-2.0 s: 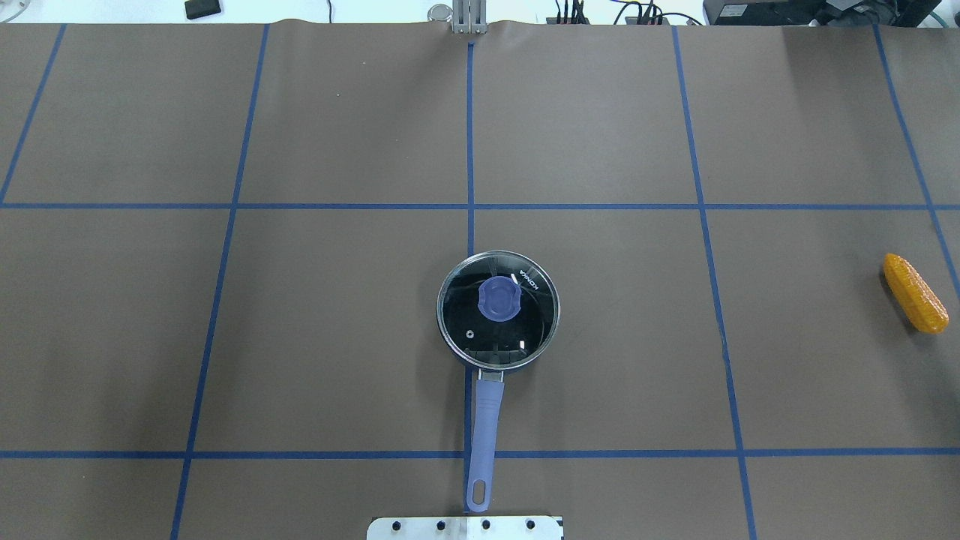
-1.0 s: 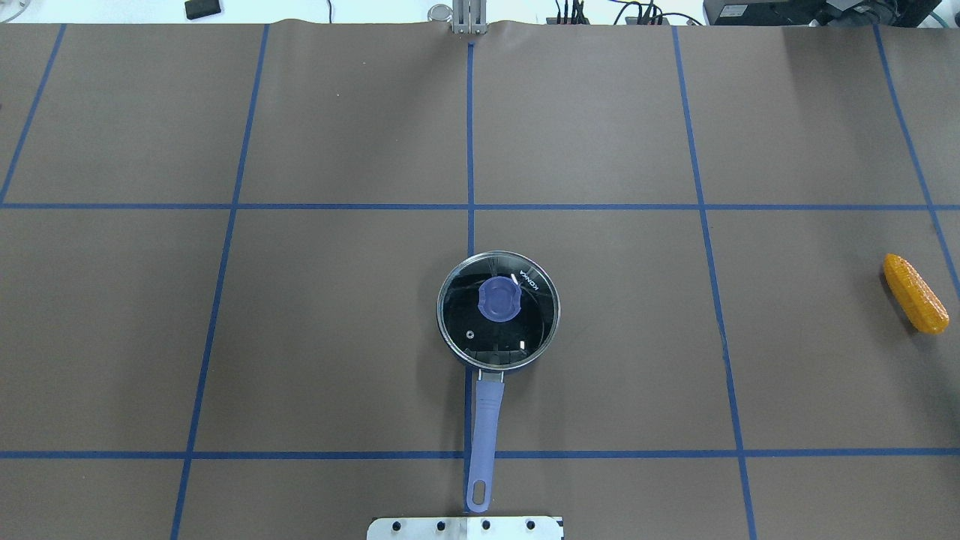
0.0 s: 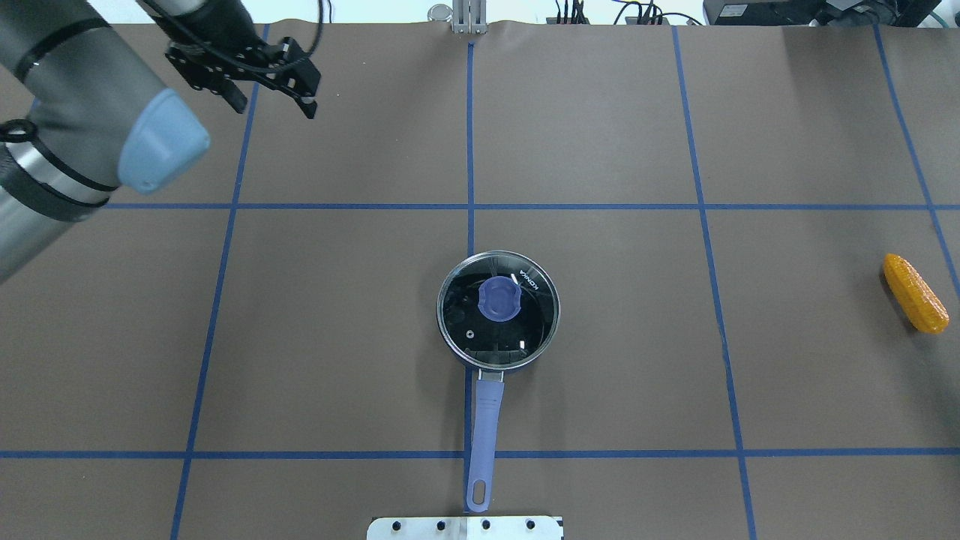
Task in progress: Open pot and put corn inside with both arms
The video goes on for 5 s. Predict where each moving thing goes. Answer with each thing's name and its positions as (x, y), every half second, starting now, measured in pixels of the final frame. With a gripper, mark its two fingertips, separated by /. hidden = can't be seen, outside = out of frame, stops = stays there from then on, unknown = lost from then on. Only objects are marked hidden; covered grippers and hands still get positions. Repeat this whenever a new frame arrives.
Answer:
yellow corn cob: (915, 293) (915, 293) (915, 293) (915, 293) (915, 293) (915, 293) (914, 294) (914, 295) (913, 295) (907, 289) (890, 268)
robot's left gripper: (295, 125)/(360, 130) (401, 200)/(467, 211) (435, 247)/(499, 265) (449, 274)/(511, 295) (459, 285)/(521, 305) stops
robot's right gripper: outside outside outside (953, 281)/outside (941, 286)/outside (928, 293)/outside (908, 299)/(952, 279) (899, 310)/(940, 290) (907, 310)/(931, 298) (908, 308)/(927, 298) (880, 283)/(898, 272)

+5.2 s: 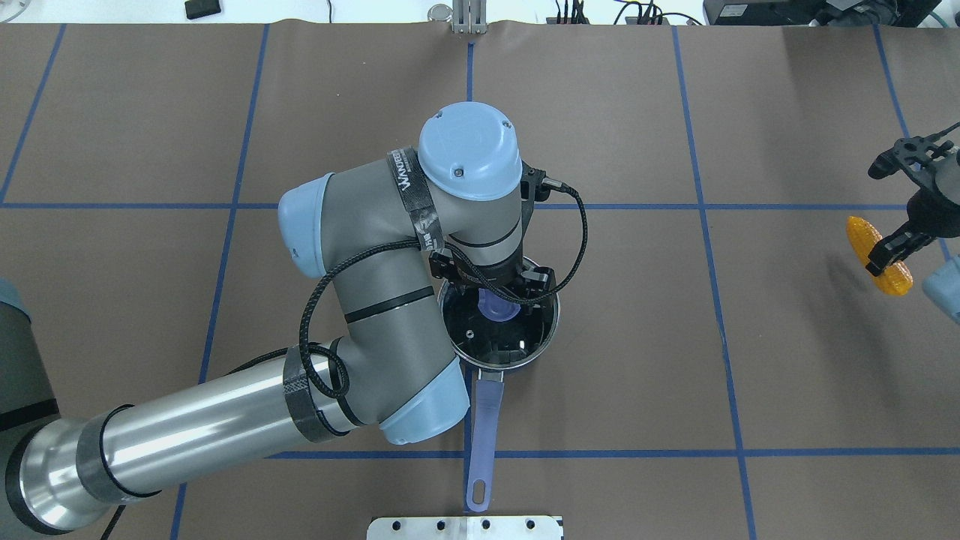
glass lid with blue knob: (498, 309) (498, 309) (499, 309) (501, 302) (461, 262) (390, 225) (305, 200) (221, 175) (164, 204) (135, 237) (137, 254)
yellow corn cob: (879, 255) (878, 250) (877, 248) (870, 242) (784, 225) (678, 234) (591, 262) (503, 290) (486, 315) stops
robot's left gripper: (466, 288)/(527, 306) (470, 298)/(530, 316) (479, 303)/(527, 316) (482, 298)/(521, 308) (454, 257)/(494, 266) (357, 206)/(394, 216) (251, 169)/(284, 183) (195, 161)/(227, 176) (130, 191)/(158, 207) (104, 233)/(130, 246) (107, 244)/(133, 257)
robot's right gripper: (872, 271)/(891, 261) (870, 265)/(889, 255) (869, 264)/(888, 253) (864, 258)/(883, 248) (790, 233)/(811, 224) (639, 247)/(662, 241) (533, 270)/(559, 263) (486, 303)/(514, 296) (481, 294)/(536, 279) (527, 244)/(583, 233) (555, 238)/(609, 229)

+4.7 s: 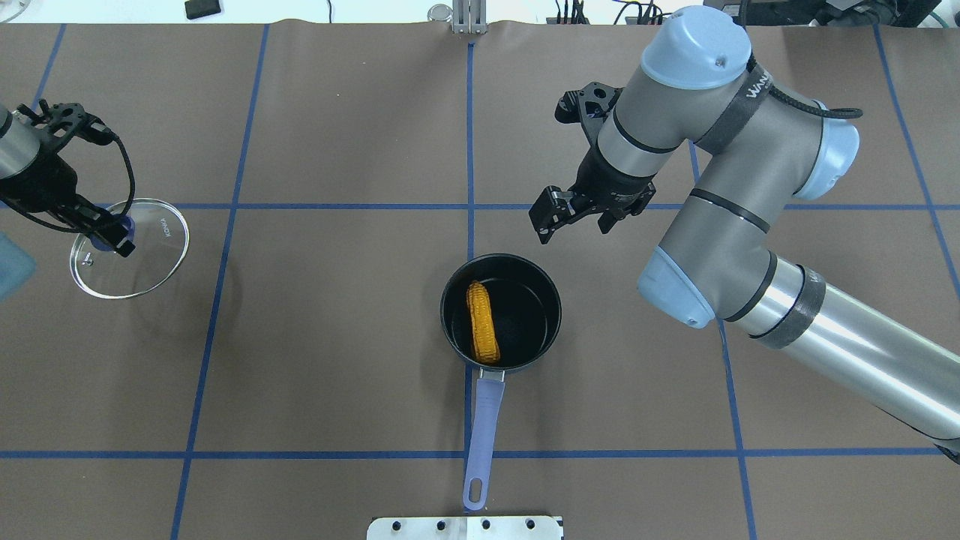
glass lid with blue knob: (129, 247) (141, 257) (153, 267) (152, 270) (162, 272) stops
robot's left gripper: (102, 238)/(128, 251) (114, 249)/(140, 262) (127, 257)/(153, 269) (125, 259)/(152, 271) (109, 241)/(150, 260) outside/(41, 168) outside outside stops
robot's right gripper: (543, 238)/(598, 229) (558, 239)/(613, 230) (562, 240)/(617, 232) (564, 241)/(618, 233) (571, 237)/(624, 228) (626, 195)/(679, 189) (717, 118)/(775, 113) (926, 75)/outside outside outside outside

